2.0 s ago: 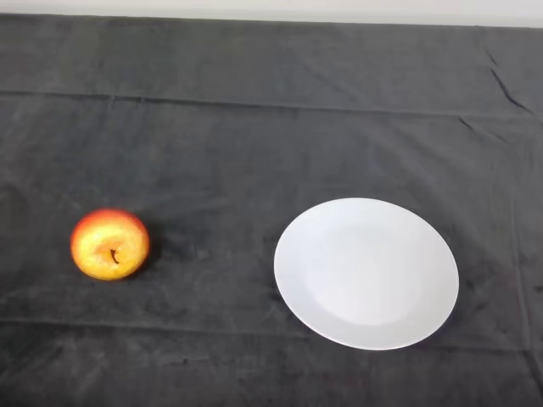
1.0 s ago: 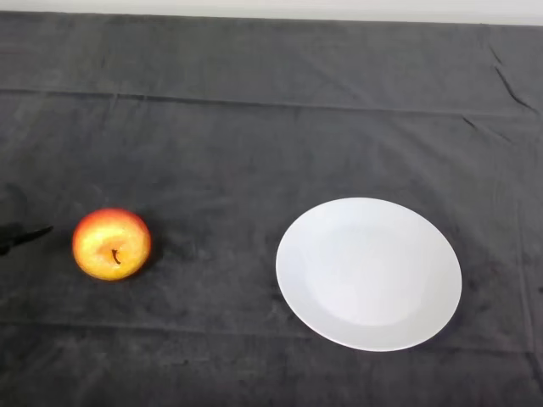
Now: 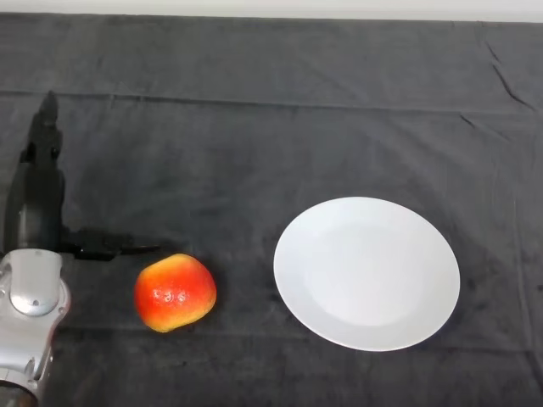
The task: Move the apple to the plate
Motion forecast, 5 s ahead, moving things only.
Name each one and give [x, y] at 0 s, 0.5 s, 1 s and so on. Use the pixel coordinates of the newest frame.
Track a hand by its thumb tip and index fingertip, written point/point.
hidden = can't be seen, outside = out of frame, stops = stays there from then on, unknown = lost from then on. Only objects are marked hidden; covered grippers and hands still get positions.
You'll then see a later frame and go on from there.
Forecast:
red and yellow apple: [175, 292] [166, 291] [176, 289] [155, 258] [151, 261] [171, 226] stops
black robot hand: [167, 245]/[51, 92] [172, 248]/[65, 81] [168, 264]/[79, 71] [168, 293]/[97, 91] [165, 313]/[103, 140] [138, 259]/[146, 209] [165, 214]/[166, 176] [187, 217]/[179, 144] [176, 270]/[94, 101] [194, 270]/[111, 115] [212, 281]/[140, 131]

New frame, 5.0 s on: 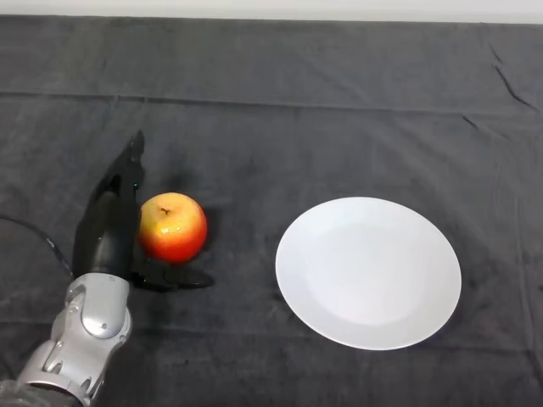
red and yellow apple: [171, 227] [172, 231] [178, 227] [221, 179] [264, 197] [280, 212] [340, 226] [370, 245] [367, 247] stops
black robot hand: [212, 281]/[140, 131] [216, 263]/[199, 185] [224, 260]/[206, 183] [259, 216]/[252, 130] [302, 238]/[301, 149] [316, 255]/[320, 166] [372, 272]/[384, 183] [394, 293]/[417, 209] [388, 296]/[413, 215] [395, 298]/[410, 172] [379, 304]/[389, 139]

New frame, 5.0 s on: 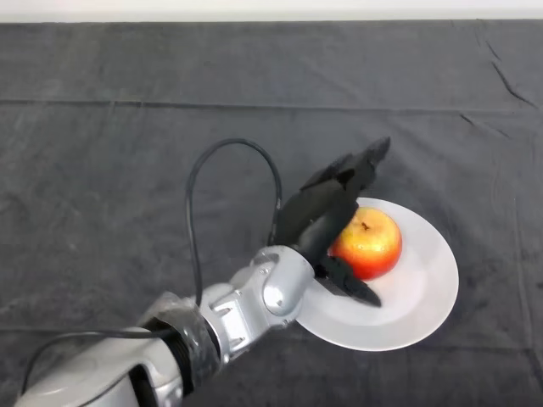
black robot hand: [379, 304]/[389, 139] [341, 236]/[330, 52] [277, 180]/[216, 0] [144, 159]/[30, 0] [14, 161]/[0, 17] outside outside outside outside outside outside

